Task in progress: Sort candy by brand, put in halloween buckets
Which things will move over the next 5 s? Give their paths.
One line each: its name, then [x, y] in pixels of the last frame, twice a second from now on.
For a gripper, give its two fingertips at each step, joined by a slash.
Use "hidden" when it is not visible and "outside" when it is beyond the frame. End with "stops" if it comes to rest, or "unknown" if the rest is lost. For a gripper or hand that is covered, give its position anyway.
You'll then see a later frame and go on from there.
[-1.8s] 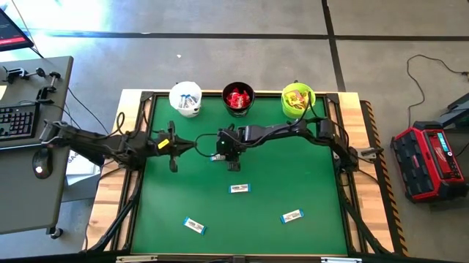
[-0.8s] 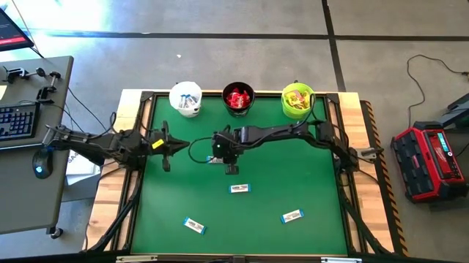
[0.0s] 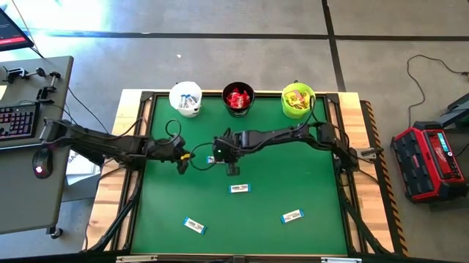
white candy bar with blue ends: [218, 159] [218, 159] [218, 159] [217, 159] [216, 159] [214, 159] [206, 140] [196, 116] [190, 102] hidden hidden
robot's left gripper: [195, 155]/[195, 155] [197, 157]/[199, 158] [200, 156]/[204, 159] [203, 158]/[207, 160] [205, 158]/[209, 160] [207, 160]/[210, 162] [209, 155]/[210, 155] [201, 118]/[202, 118] [184, 100]/[186, 101] [186, 95]/[187, 96] [184, 92]/[188, 96]

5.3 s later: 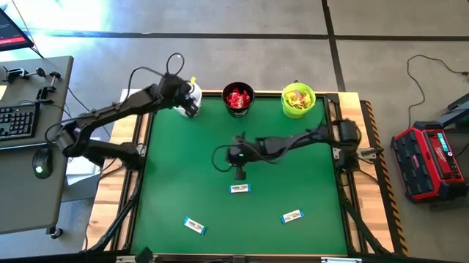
white candy bar with blue ends: [240, 188] [240, 188] [240, 188] [240, 188] [240, 188] [239, 188] [237, 184] [230, 161] [206, 119] hidden hidden
robot's left gripper: [189, 93]/[194, 98] [203, 117]/[206, 124] [220, 174]/[216, 182] [230, 181]/[226, 186] [232, 186]/[226, 189] [231, 186]/[230, 186] [230, 182]/[230, 182] [228, 163]/[228, 163] [204, 117]/[204, 117] [185, 94]/[185, 94] [184, 88]/[184, 88]
robot's right gripper: [226, 161]/[226, 161] [251, 185]/[251, 184] [256, 190]/[256, 186] stops

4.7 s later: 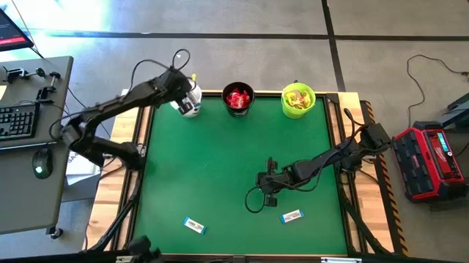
white candy bar with blue ends: [292, 216] [292, 216] [292, 216] [292, 216] [292, 216] [292, 216] [290, 216] [287, 214] [283, 210] [266, 189] [239, 156]
robot's left gripper: [184, 90]/[184, 90] [185, 94]/[185, 94] [190, 94]/[192, 98] [212, 115]/[213, 121] [222, 143]/[221, 148] [224, 153]/[222, 158] [225, 158]/[223, 164] [226, 164]/[224, 170] [225, 171]/[223, 177] [220, 169]/[218, 175] [195, 146]/[195, 153]
robot's right gripper: [259, 187]/[259, 184] [259, 187]/[259, 184] [256, 186]/[257, 183] [274, 195]/[274, 195] [293, 219]/[292, 210] [297, 219]/[296, 209] [295, 221]/[293, 211] [292, 218]/[291, 214] [288, 214]/[288, 209] [271, 191]/[270, 187] [237, 157]/[238, 153]

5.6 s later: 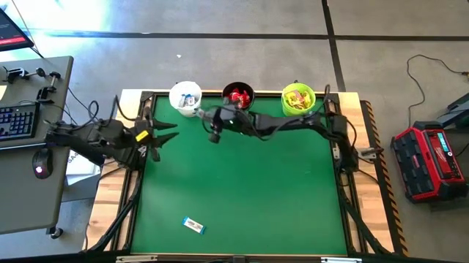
white candy bar with blue ends: [204, 115] [197, 104] [191, 96] stops
robot's left gripper: [178, 126]/[179, 132] [171, 122]/[173, 128] [171, 122]/[173, 128] [171, 122]/[173, 128] [174, 127]/[175, 133] [175, 131]/[176, 137] [176, 134]/[177, 140] [187, 152]/[186, 158] [193, 191]/[190, 197] [192, 215]/[187, 224] [197, 221]/[191, 232]
robot's right gripper: [207, 120]/[208, 116] [191, 102]/[194, 99] [191, 97]/[193, 95] [193, 97]/[197, 93] [193, 100]/[194, 98] [190, 115]/[190, 115] [192, 129]/[192, 129] [218, 129]/[218, 129] [236, 140]/[236, 140] stops

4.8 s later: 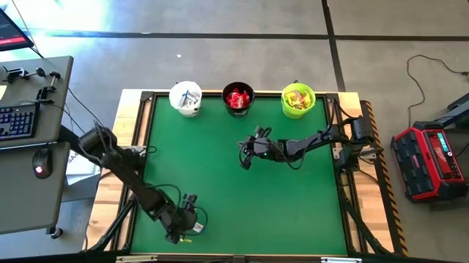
white candy bar with blue ends: [194, 226] [194, 226] [194, 225] [194, 222] [194, 221] [194, 220] [194, 218] [196, 215] [196, 212] [196, 212] hidden
robot's left gripper: [196, 218]/[192, 229] [196, 220]/[191, 230] [195, 221]/[192, 227] [192, 219]/[190, 223] [199, 217]/[197, 220] [200, 219]/[196, 228] [197, 212]/[192, 222] [195, 212]/[193, 216] [194, 210]/[193, 214] [196, 212]/[195, 212] [206, 211]/[203, 217]

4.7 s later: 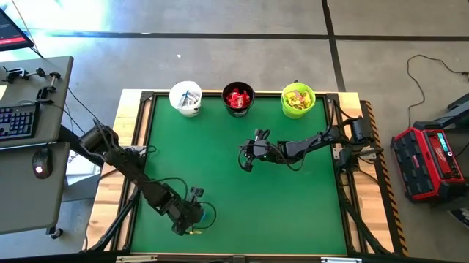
white candy bar with blue ends: [196, 213] hidden hidden hidden hidden hidden hidden hidden hidden [184, 94] [185, 99]
robot's left gripper: [201, 213]/[200, 215] [207, 210]/[203, 218] [208, 211]/[203, 218] [206, 211]/[201, 218] [204, 213]/[202, 215] [203, 210]/[203, 210] [210, 189]/[210, 189] [206, 127]/[206, 127] [190, 84]/[190, 84] [194, 80]/[194, 80] [194, 84]/[194, 84]

